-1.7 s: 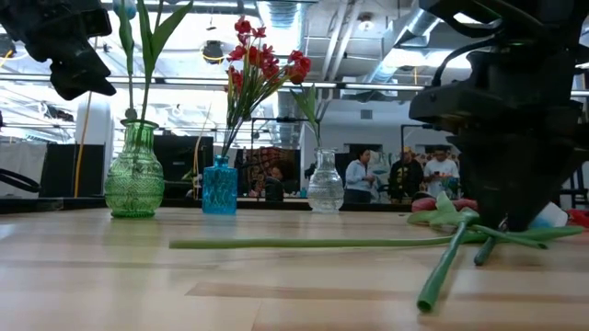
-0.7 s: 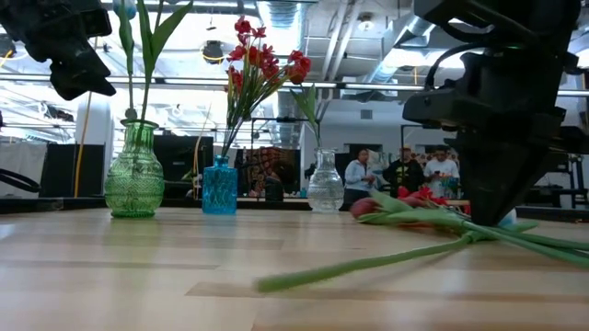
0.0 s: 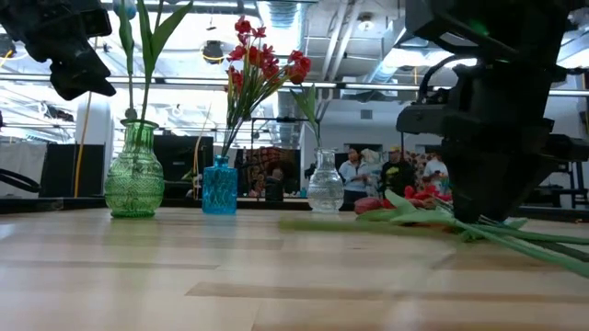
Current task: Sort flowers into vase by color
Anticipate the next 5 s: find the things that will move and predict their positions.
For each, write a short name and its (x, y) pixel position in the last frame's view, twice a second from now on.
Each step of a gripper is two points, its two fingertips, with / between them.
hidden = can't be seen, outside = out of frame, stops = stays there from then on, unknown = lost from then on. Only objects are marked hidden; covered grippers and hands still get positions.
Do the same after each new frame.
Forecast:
red flower sprig: (465, 213) (444, 210) (426, 202) (409, 161) (362, 76) hidden hidden hidden hidden (218, 21) (219, 29)
red tulip: (457, 220) (440, 218) (425, 217) stops
red tulip: (439, 219) (420, 218) (405, 217) stops
blue and white tulip: (438, 231) (442, 239) (444, 246) stops
robot's right gripper: (461, 228)/(483, 228) (472, 229)/(485, 229) (476, 216)/(479, 216) (472, 170)/(475, 170) (396, 79)/(398, 80) (318, 1)/(320, 3) outside outside (221, 36)/(223, 37) (217, 70)/(219, 70) (219, 81)/(220, 81)

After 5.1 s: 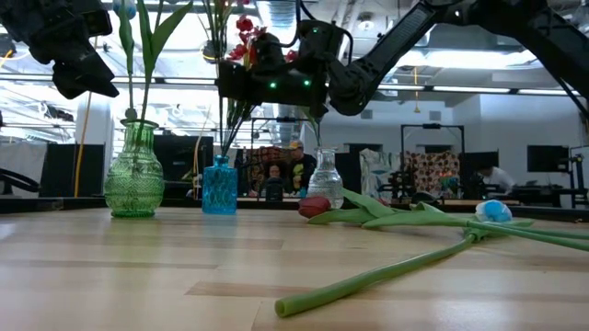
red flower sprig: (219, 29) (220, 36) (218, 40) (217, 43) (219, 46) (217, 56) (214, 67) (212, 74) stops
robot's right gripper: (219, 81)/(220, 82) (219, 86)/(220, 87) (219, 92)/(221, 93) (219, 97)/(220, 98) (218, 99)/(221, 99) (209, 121)/(221, 123) (204, 129)/(216, 130) (209, 121)/(223, 121) (206, 116)/(220, 115) (213, 113)/(226, 111) (226, 109)/(238, 105)

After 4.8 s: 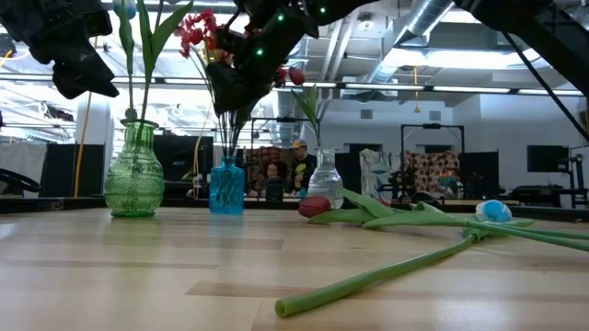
red tulip: (403, 216) (403, 216) (403, 216) (403, 216) (403, 216) (403, 216) (403, 216) (403, 216) (402, 216) (398, 216) (391, 216)
robot's left gripper: (114, 96)/(110, 83) (113, 96)/(109, 82) (101, 87)/(95, 68) (113, 57)/(103, 34) (137, 48)/(122, 24) (155, 59)/(136, 33) (160, 64)/(141, 39) stops
robot's right gripper: (220, 111)/(233, 108) (249, 118)/(258, 113) (305, 113)/(310, 108) (368, 107)/(375, 103) (410, 140)/(412, 138) (427, 147)/(436, 150) (446, 172)/(461, 177) (450, 210)/(467, 214) (458, 226)/(475, 227) (441, 230)/(458, 231) (440, 229)/(445, 229)

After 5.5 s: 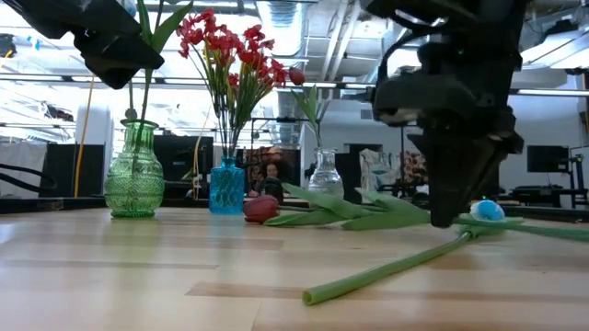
red tulip: (410, 216) (391, 99) (364, 27) (342, 46) (347, 31) (344, 43) (338, 63) (332, 79) (334, 97) (336, 110) (337, 110)
robot's left gripper: (160, 65)/(141, 40) (163, 58)/(145, 30) (167, 52)/(149, 25) (168, 52)/(150, 26) (168, 52)/(150, 26) (172, 50)/(155, 25) (175, 51)/(159, 27) stops
robot's right gripper: (441, 223)/(443, 223) (396, 107)/(397, 108) (361, 33)/(362, 34) (343, 50)/(344, 50) (344, 46)/(344, 47) (337, 53)/(338, 53) (334, 68)/(335, 69) (327, 89)/(328, 89) (325, 90)/(330, 93) (321, 101)/(330, 106) (346, 98)/(355, 103)

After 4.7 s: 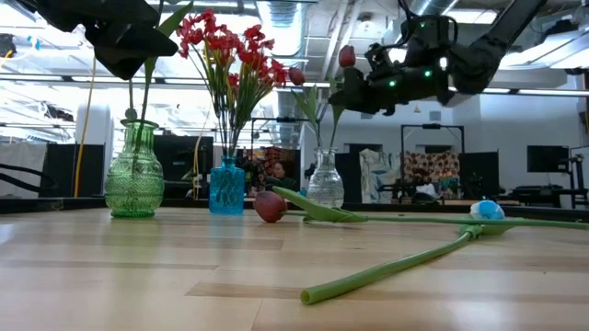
red tulip: (374, 216) (374, 216) (374, 216) (374, 216) (377, 216) (378, 216) (359, 176) (327, 76) (313, 15) (324, 12) (335, 9)
robot's left gripper: (175, 51)/(159, 27) (175, 51)/(160, 27) (175, 51)/(160, 26) (175, 51)/(160, 26) (174, 52)/(159, 26) (174, 52)/(160, 26) (174, 52)/(160, 27) (174, 52)/(160, 27) (175, 52)/(160, 27) (175, 52)/(160, 28) (182, 54)/(171, 33)
robot's right gripper: (328, 101)/(338, 105) (356, 90)/(365, 100) (357, 112)/(361, 126) (335, 190)/(341, 198) (328, 206)/(336, 205) (335, 228)/(339, 226) (336, 216)/(337, 216) (305, 63)/(306, 64) outside outside outside

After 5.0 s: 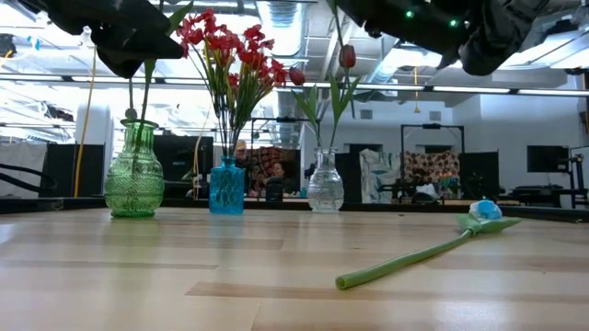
red tulip: (335, 9) hidden (306, 16) (307, 31) (308, 42) (308, 48) (311, 64) (309, 73) (307, 82) (311, 94) (314, 107)
robot's right gripper: outside outside (300, 8)/(301, 8) (302, 28)/(303, 29) (302, 41)/(303, 41) (304, 36)/(305, 37) (303, 51)/(304, 52) (299, 68)/(300, 68) (301, 70)/(303, 70) (299, 72)/(310, 73) (316, 87)/(332, 77)

